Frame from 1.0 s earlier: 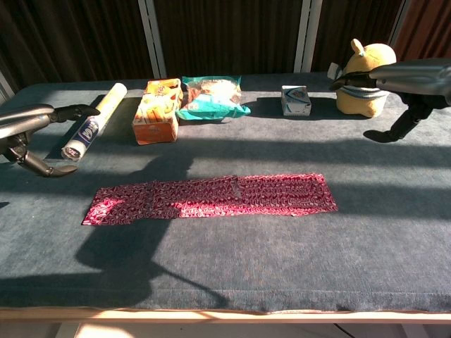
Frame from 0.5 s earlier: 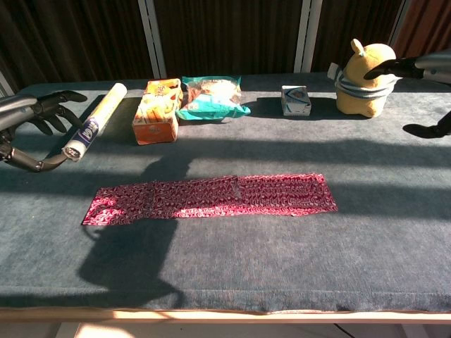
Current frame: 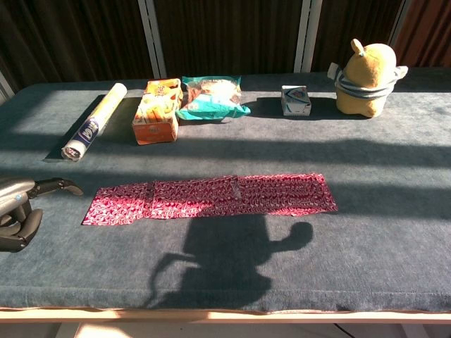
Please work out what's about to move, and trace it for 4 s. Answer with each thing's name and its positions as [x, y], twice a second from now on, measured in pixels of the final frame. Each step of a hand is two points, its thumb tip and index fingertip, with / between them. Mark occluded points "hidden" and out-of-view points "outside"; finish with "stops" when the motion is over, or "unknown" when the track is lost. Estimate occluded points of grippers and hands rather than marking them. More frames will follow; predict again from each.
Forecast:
red patterned playing card: [105, 206] [105, 206] [105, 207] [87, 220] [49, 249] stops
red patterned playing card: [115, 206] [115, 206] [115, 206] [115, 206] [115, 206] [115, 206] [116, 206] [112, 199] [66, 182]
left robot hand: [39, 211]/[82, 194] [62, 220]/[97, 194] [73, 224]/[104, 204] [51, 236]/[88, 217] [14, 256]/[20, 252] [44, 220]/[89, 193] [76, 225]/[111, 204] [73, 219]/[107, 199] [33, 202]/[61, 185]

